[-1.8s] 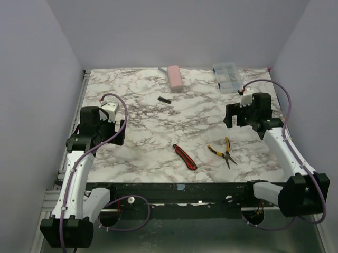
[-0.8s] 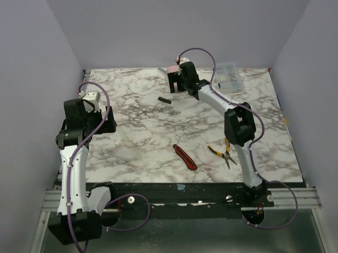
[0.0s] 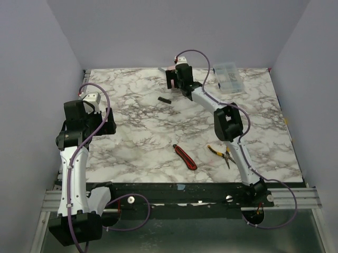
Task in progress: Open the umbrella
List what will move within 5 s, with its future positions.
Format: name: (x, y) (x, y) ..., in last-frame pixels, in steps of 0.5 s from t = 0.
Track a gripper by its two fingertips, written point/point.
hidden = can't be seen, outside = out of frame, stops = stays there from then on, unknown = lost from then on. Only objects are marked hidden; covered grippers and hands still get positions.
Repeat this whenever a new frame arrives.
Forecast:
pink zippered case: (175, 78) (180, 86) (185, 101) (173, 121) (173, 132) (179, 135) (179, 136) (178, 135) (177, 135) stops
robot's left gripper: (96, 126)/(116, 125) (96, 128)/(116, 128) (97, 128)/(117, 130) (106, 133)/(124, 137) (131, 131)/(144, 140) (151, 136)/(160, 141) (156, 140)/(162, 143) (158, 141)/(165, 144) (159, 141)/(165, 144) (160, 142)/(166, 145) (163, 138)/(168, 140)
robot's right gripper: (168, 83)/(183, 80) (176, 91)/(186, 89) (195, 113)/(204, 108) (178, 132)/(182, 124) (184, 138)/(184, 128) (194, 146)/(195, 131) (190, 141)/(192, 127) (189, 137)/(191, 121) (188, 142)/(187, 126) (188, 141)/(187, 131) (188, 140)/(187, 131)

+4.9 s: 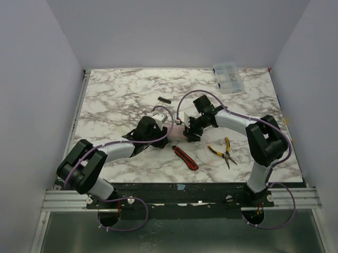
pink zippered case: (177, 133) (177, 132) (179, 134) (182, 138) (185, 135) (189, 135) (189, 136) (189, 136) (190, 136) stops
robot's left gripper: (162, 138)/(168, 141) (164, 138)/(164, 138) (161, 135)/(162, 136) (164, 134)/(166, 135) (161, 136)/(171, 144) (169, 136)/(175, 143) (174, 139)/(176, 143) (174, 139)/(174, 139) (173, 137)/(176, 141) (177, 142)/(179, 146) (177, 142)/(179, 145)
robot's right gripper: (187, 141)/(187, 131) (189, 139)/(189, 130) (192, 140)/(190, 130) (193, 139)/(189, 130) (200, 136)/(196, 127) (201, 136)/(196, 127) stops

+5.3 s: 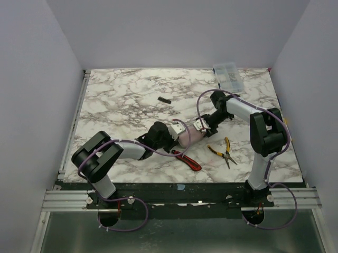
pink zippered case: (192, 136) (191, 136) (190, 127) (195, 127) (196, 127) (195, 127) (192, 128) stops
robot's left gripper: (178, 143)/(178, 143) (175, 139)/(176, 140) (176, 140)/(176, 140) (185, 143)/(186, 144) (189, 144)/(190, 145) (186, 142)/(186, 142) (182, 132)/(182, 132) (178, 130)/(179, 130) (179, 131)/(179, 131) (176, 130)/(176, 130) (175, 131)/(175, 131)
robot's right gripper: (203, 137)/(197, 129) (203, 137)/(197, 129) (201, 124)/(200, 109) (201, 119)/(211, 120) (195, 126)/(201, 128) (197, 128)/(198, 128) (193, 128)/(194, 127) (192, 127)/(198, 121) (189, 133)/(198, 124) (193, 134)/(197, 128) (202, 132)/(201, 124)

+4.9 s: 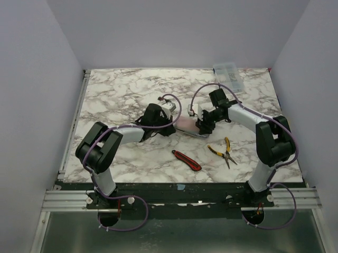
pink zippered case: (192, 127) (190, 129) (192, 126) (193, 124) (196, 122) (196, 123) (195, 124) (193, 128) (193, 132) (193, 128) (191, 126)
robot's left gripper: (174, 130)/(174, 130) (175, 133)/(175, 133) (177, 135)/(178, 135) (181, 138)/(181, 138) (187, 139)/(187, 139) (187, 141)/(187, 141) (184, 139)/(184, 140) (183, 137)/(183, 138) (182, 133)/(182, 133) (177, 124)/(180, 125) (156, 102)/(171, 110)
robot's right gripper: (200, 132)/(201, 125) (202, 128)/(198, 121) (202, 123)/(200, 107) (200, 120)/(209, 119) (195, 120)/(203, 126) (199, 126)/(199, 126) (199, 128)/(199, 128) (199, 132)/(199, 132) (199, 136)/(200, 136) (199, 131)/(199, 131) (195, 126)/(200, 127)

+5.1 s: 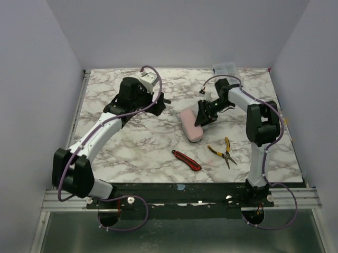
pink zippered case: (191, 125) (190, 125) (188, 126) (185, 128) (184, 128) (183, 128) (185, 126) (183, 128) (180, 130) (176, 132) (177, 132)
lavender folding umbrella: hidden hidden (193, 128) (189, 129) (188, 128) (187, 128) (189, 128) (187, 128) (185, 130) (189, 112) (208, 101)
robot's left gripper: (150, 99)/(166, 107) (133, 104)/(150, 112) (131, 109)/(148, 116) (128, 111)/(145, 115) (128, 114)/(144, 118) (146, 122)/(161, 126) (163, 122)/(177, 124) (161, 127)/(175, 129) (151, 124)/(164, 125) (148, 119)/(162, 122) (177, 113)/(185, 123)
robot's right gripper: (195, 125)/(200, 125) (194, 122)/(199, 123) (183, 127)/(187, 127) (164, 138)/(170, 133) (173, 125)/(181, 115) (182, 126)/(194, 122) (183, 130)/(194, 126) (184, 129)/(192, 127) (183, 130)/(189, 128) (188, 112)/(192, 112) (210, 99)/(214, 101)

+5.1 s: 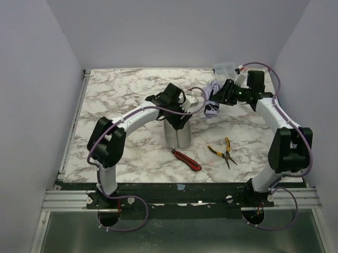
pink zippered case: (177, 132) (159, 132) (118, 129) (105, 128) stops
lavender folding umbrella: (212, 99) (211, 99) (212, 101) (208, 102) (196, 104) (186, 99) (186, 81) (186, 75) (187, 71) (187, 72) (186, 75)
robot's left gripper: (176, 119)/(182, 127) (145, 124)/(150, 132) (96, 132)/(103, 137) (84, 106)/(100, 114) (106, 87)/(124, 96) (155, 110)/(164, 122) (168, 110)/(177, 120) (179, 110)/(182, 113) (184, 125)/(184, 126) (167, 113)/(172, 121) (174, 97)/(181, 104)
robot's right gripper: (210, 99)/(215, 101) (211, 100)/(216, 101) (211, 102)/(216, 103) (209, 101)/(213, 102) (195, 107)/(198, 104) (185, 104)/(187, 100) (185, 82)/(188, 82) (185, 77)/(188, 78) (187, 66)/(191, 67) (187, 69)/(190, 68) (184, 73)/(186, 72)

